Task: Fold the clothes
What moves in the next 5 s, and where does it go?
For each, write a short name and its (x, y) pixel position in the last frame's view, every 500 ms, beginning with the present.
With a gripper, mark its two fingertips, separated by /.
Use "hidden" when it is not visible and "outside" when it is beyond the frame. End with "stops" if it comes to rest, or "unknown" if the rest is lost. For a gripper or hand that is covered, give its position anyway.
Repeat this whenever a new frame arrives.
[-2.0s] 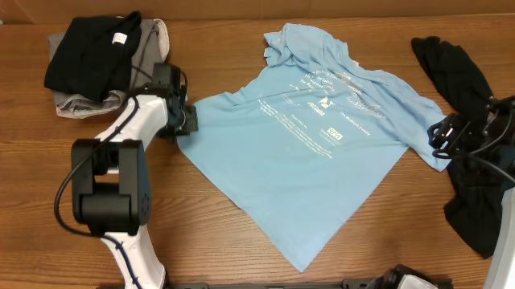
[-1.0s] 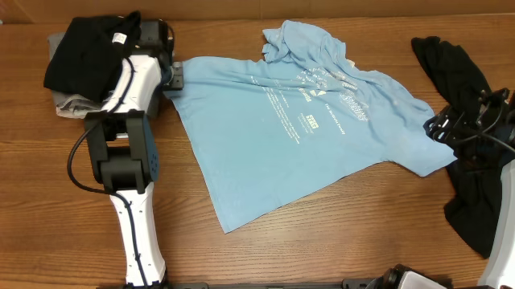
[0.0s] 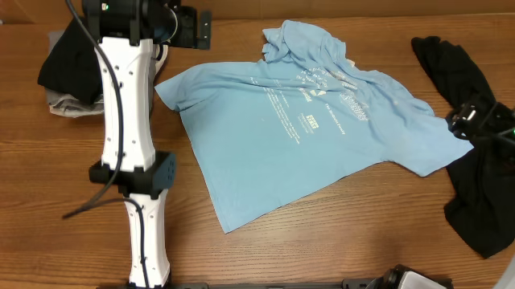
light blue t-shirt: (291, 122) (291, 122) (291, 122) (291, 122) (290, 126) (284, 134) (275, 137) (271, 138) stops
robot's left gripper: (168, 33)/(212, 35) (215, 67)/(262, 80) (228, 165)/(263, 174) (247, 209)/(247, 209) (243, 219)/(243, 219) (234, 237)/(234, 237) (211, 233)/(211, 233) (199, 234)/(201, 233) (170, 145)/(200, 139) (171, 91)/(208, 91) (160, 94)/(199, 94)
robot's right gripper: (448, 117)/(491, 144) (466, 131)/outside (460, 113)/(506, 141) (454, 104)/(497, 131) (458, 91)/(500, 119) (455, 86)/(495, 113) (450, 80)/(487, 106) (449, 78)/(485, 104) (414, 63)/(451, 78) (349, 35)/(380, 40) (328, 69)/(344, 73)

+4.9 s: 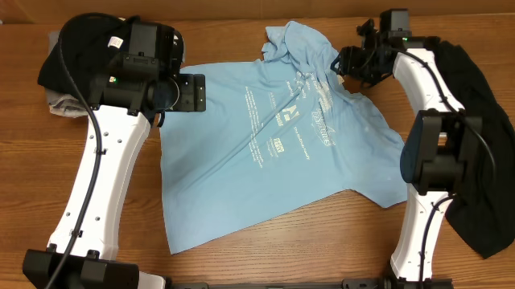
light blue t-shirt: (270, 138) (270, 138) (277, 136) (288, 134) (296, 132) (298, 132) (299, 132) (299, 132) (297, 132) stops
robot's left gripper: (160, 94)/(199, 94) (161, 98)/(200, 97) (162, 97)/(200, 96) (164, 93)/(202, 92) (176, 98)/(211, 98) (178, 66)/(217, 64) (183, 55)/(217, 49) (186, 64)/(215, 55) (179, 68)/(206, 59) (171, 60)/(202, 52) (166, 61)/(195, 55)
robot's right gripper: (330, 68)/(347, 73) (326, 74)/(330, 75) (367, 78)/(368, 78) (412, 97)/(413, 97) (455, 97)/(455, 97) (433, 74)/(456, 94) (384, 44)/(414, 56) (388, 46)/(415, 56) (389, 45)/(414, 54) (388, 40)/(414, 49) (389, 40)/(414, 48)

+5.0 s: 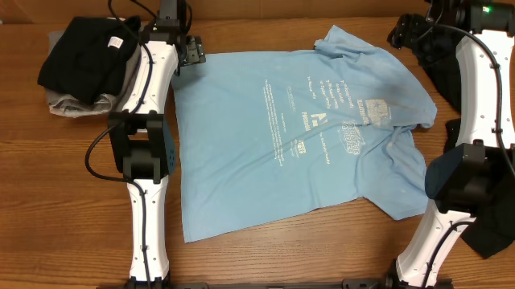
robot's left gripper: (166, 61)/(195, 55) (166, 66)/(192, 60) (180, 64)/(180, 64) (185, 59)/(185, 59) (199, 61)/(199, 61) (199, 62)/(199, 62) (200, 62)/(200, 62) (202, 62)/(202, 62) (202, 62)/(203, 62) (204, 62)/(204, 62) (197, 59)/(197, 59)
robot's right gripper: (389, 40)/(414, 48) (389, 38)/(415, 47) (387, 35)/(411, 42) (343, 7)/(370, 7) (309, 51)/(337, 47) (326, 43)/(327, 43) (327, 20)/(351, 20) (323, 34)/(345, 35) (337, 39)/(338, 39) (367, 20)/(367, 20) (386, 45)/(386, 45)

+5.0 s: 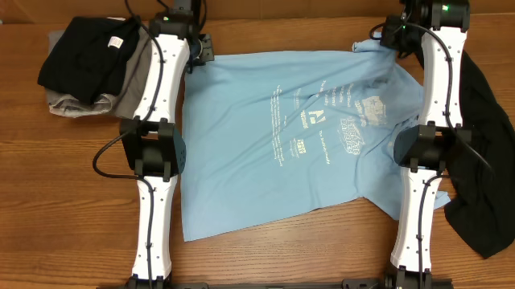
light blue t-shirt: (297, 132) (294, 144) (294, 144) (294, 144) (294, 144) (294, 142) (294, 136) (294, 131) (295, 135) (299, 150) (300, 155)
robot's left gripper: (197, 59)/(197, 59) (187, 65)/(188, 65) (190, 65)/(190, 65) (190, 66)/(190, 66) (190, 66)/(190, 66) (189, 56)/(189, 56) (176, 31)/(176, 31) (166, 51)/(166, 51) (174, 66)/(174, 66) (192, 99)/(192, 99) (189, 93)/(189, 93)
robot's right gripper: (386, 45)/(386, 45) (365, 59)/(385, 66) (332, 67)/(354, 68) (336, 71)/(358, 70) (338, 78)/(346, 77) (355, 50)/(355, 50) (389, 10)/(389, 10) (427, 20)/(427, 20) (432, 50)/(432, 50) (414, 89)/(414, 89) (411, 94)/(411, 94)

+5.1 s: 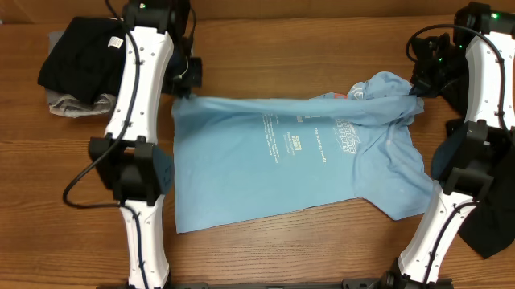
robot's left gripper: (187, 100)/(187, 100) (181, 131)/(191, 131) (171, 125)/(201, 124) (146, 67)/(190, 63) (154, 58)/(207, 58) (175, 108)/(224, 109) (183, 152)/(226, 150) (188, 190)/(225, 182) (180, 228)/(214, 212) (178, 253)/(201, 234) (179, 240)/(195, 225)
robot's right gripper: (411, 94)/(411, 94) (411, 96)/(411, 96) (404, 96)/(422, 104) (429, 60)/(460, 74) (448, 96)/(488, 117) (398, 154)/(429, 175) (389, 163)/(418, 184) (386, 163)/(415, 184) (384, 159)/(413, 179) stops

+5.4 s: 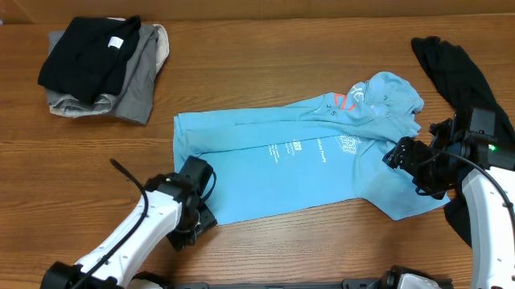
light blue t-shirt: (303, 159) (303, 159) (303, 159) (303, 158) (304, 156) (306, 152) (306, 149) (305, 149) (305, 149) (304, 152) (303, 153)
robot's left gripper: (185, 242)/(205, 229) (173, 234)/(198, 218) (178, 233)/(199, 219) (194, 223)/(194, 223) (187, 197)/(188, 196) (185, 190)/(185, 190) (170, 173)/(170, 173) (170, 171)/(170, 171) (170, 174)/(170, 173) (180, 186)/(180, 186) (183, 200)/(183, 200)
robot's right gripper: (384, 160)/(413, 179) (384, 160)/(413, 179) (384, 159)/(413, 179) (384, 160)/(413, 179) (384, 160)/(413, 179) (388, 168)/(416, 188) (388, 196)/(405, 210) (373, 214)/(386, 228) (375, 219)/(375, 220) (410, 200)/(410, 201) (433, 168)/(433, 168)

